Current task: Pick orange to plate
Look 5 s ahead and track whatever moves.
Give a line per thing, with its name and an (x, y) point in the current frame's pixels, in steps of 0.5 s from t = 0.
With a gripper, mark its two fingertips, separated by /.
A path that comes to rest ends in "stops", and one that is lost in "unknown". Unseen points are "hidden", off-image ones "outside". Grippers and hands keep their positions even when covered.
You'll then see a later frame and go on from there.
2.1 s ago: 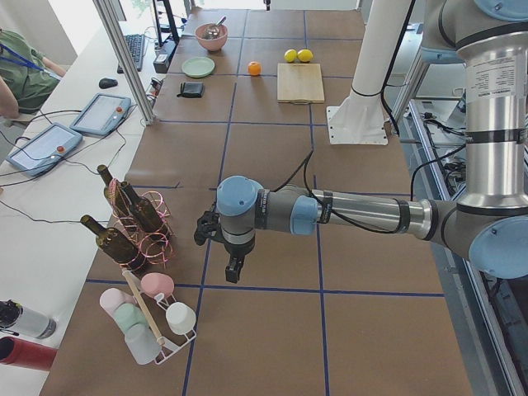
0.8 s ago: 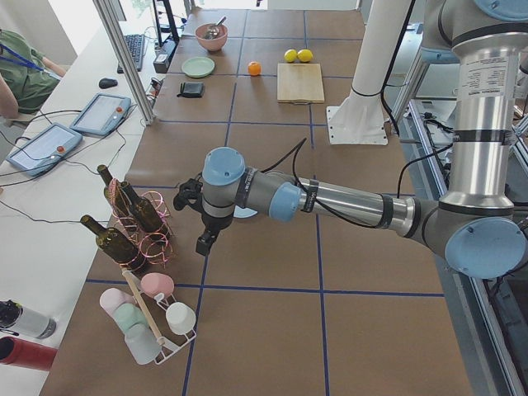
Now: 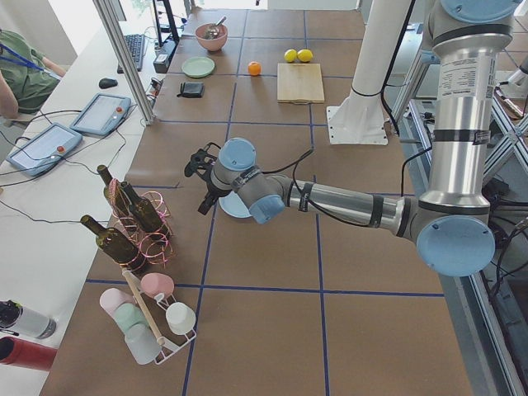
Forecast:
light blue plate: (240, 203) (240, 203) (240, 203) (240, 200) (238, 191) (235, 170) (229, 128) (236, 123) (244, 120) (248, 119) (248, 119)
robot's left gripper: (203, 209)/(218, 188) (226, 211)/(232, 191) (235, 219)/(237, 204) (237, 222)/(238, 211) (238, 216)/(238, 215) (232, 187)/(232, 186) (230, 142)/(230, 141) (246, 130)/(246, 129) (249, 132)/(248, 129) (243, 136)/(246, 120) (213, 160)/(225, 146)

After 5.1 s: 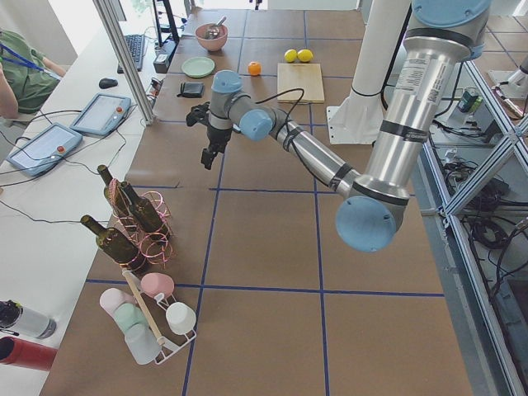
orange fruit: (254, 68) (254, 68) (254, 68) (254, 68) (254, 68) (253, 69) (252, 70) (251, 71) (246, 81) (242, 96) (243, 111)
robot's left gripper: (209, 168)/(221, 153) (214, 239)/(229, 217) (240, 286)/(249, 257) (245, 291)/(253, 262) stops
robot's right gripper: (257, 11)/(252, 5) (257, 12)/(252, 6) (257, 18)/(253, 12) (255, 39)/(251, 33) (254, 62)/(250, 55) (254, 70)/(251, 62) (256, 75)/(253, 66) (254, 77)/(250, 69) (246, 86)/(244, 79) (236, 109)/(236, 100) (240, 122)/(241, 113)

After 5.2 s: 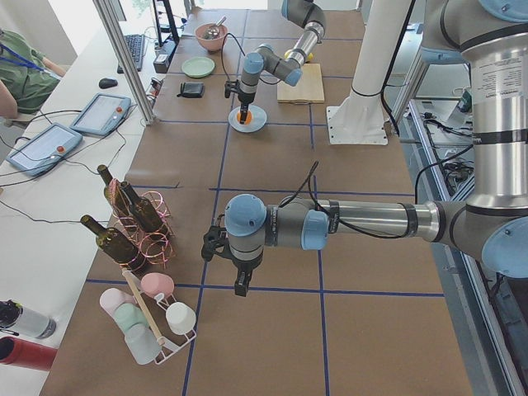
robot's right gripper: (241, 124)/(242, 114) (242, 124)/(242, 113) (233, 106)/(234, 95) (223, 59)/(221, 51) (227, 25)/(222, 18) (241, 9)/(237, 2) (257, 7)/(255, 0) (263, 8)/(261, 2) (267, 10)/(266, 3) stops

